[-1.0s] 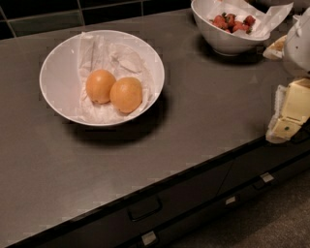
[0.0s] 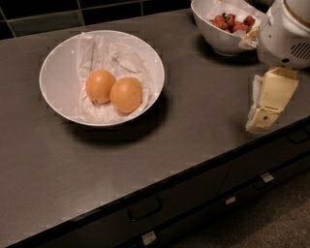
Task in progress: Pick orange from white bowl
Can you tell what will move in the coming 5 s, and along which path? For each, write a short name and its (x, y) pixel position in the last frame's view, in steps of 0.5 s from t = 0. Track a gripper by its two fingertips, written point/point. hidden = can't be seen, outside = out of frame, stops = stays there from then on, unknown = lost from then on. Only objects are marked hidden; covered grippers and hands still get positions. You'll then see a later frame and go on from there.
robot gripper: (255, 129)/(241, 46) (233, 123)/(219, 42) (211, 116)/(197, 39) (190, 110)/(177, 37) (173, 106)/(161, 38) (155, 103)/(144, 38) (135, 101)/(127, 50) (129, 103)/(123, 62) (128, 104)/(125, 67) (125, 110)/(125, 73) (124, 114)/(124, 77)

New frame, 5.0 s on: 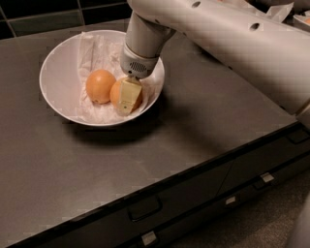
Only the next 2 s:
robot gripper: (124, 114)/(124, 77) (123, 117)/(124, 80) (123, 115)/(125, 85) (122, 114)/(125, 84) (120, 111)/(123, 79)

